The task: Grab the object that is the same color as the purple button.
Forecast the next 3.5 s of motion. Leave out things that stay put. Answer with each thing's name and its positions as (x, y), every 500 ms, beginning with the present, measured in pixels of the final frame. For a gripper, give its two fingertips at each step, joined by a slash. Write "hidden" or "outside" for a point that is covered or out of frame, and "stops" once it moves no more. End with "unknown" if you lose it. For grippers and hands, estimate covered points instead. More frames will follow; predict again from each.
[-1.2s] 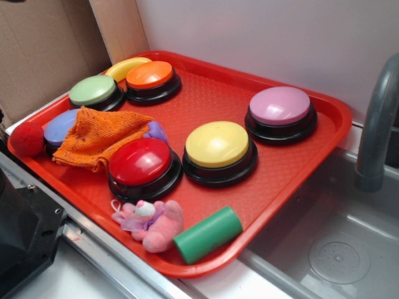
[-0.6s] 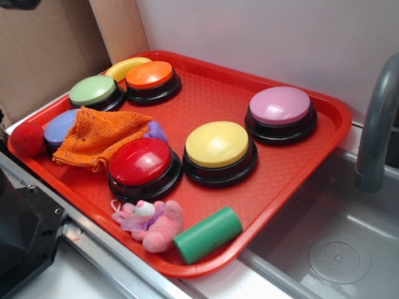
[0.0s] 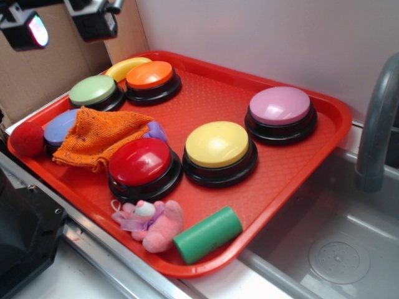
small purple toy: (155, 132) (155, 132) (155, 132) (155, 132) (155, 132) (151, 113) (148, 95) (145, 76)
robot's right gripper: (49, 49)/(103, 40) (96, 88)/(147, 76) (123, 116)/(170, 107) (134, 133)/(179, 125) (136, 135)/(181, 128) (140, 147)/(176, 143) (145, 145)/(171, 141) (139, 95)/(161, 91)

